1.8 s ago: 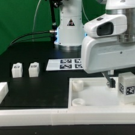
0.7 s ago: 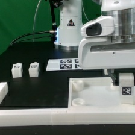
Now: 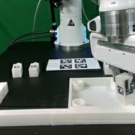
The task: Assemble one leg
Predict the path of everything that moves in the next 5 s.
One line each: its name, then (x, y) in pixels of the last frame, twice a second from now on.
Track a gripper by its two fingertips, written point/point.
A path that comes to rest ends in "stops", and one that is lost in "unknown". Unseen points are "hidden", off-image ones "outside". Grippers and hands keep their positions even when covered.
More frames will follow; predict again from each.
white table leg with tags: (125, 89) (127, 89) stops
robot gripper: (117, 82)/(129, 89) (116, 82)/(130, 90) (112, 83)/(134, 89) (111, 85)/(134, 87) (112, 86)/(134, 85) (115, 86)/(134, 85) (118, 86)/(134, 85) (121, 84)/(133, 87) (124, 83)/(131, 89) (124, 82)/(132, 91) (119, 81)/(134, 92)

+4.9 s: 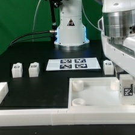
robot gripper: (120, 81)/(134, 93) (116, 82)/(134, 88) (113, 84)/(134, 84) (116, 85)/(134, 84) (120, 85)/(134, 84) (120, 84)/(134, 85) (120, 83)/(133, 87) (121, 82)/(132, 89) (119, 82)/(133, 90) (114, 81)/(134, 90) (109, 84)/(134, 87)

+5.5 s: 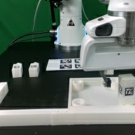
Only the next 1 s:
white table leg with tags: (127, 89) (126, 89) (124, 89)
robot gripper: (109, 87)/(134, 85) (114, 86)/(134, 85) (115, 85)/(134, 87)

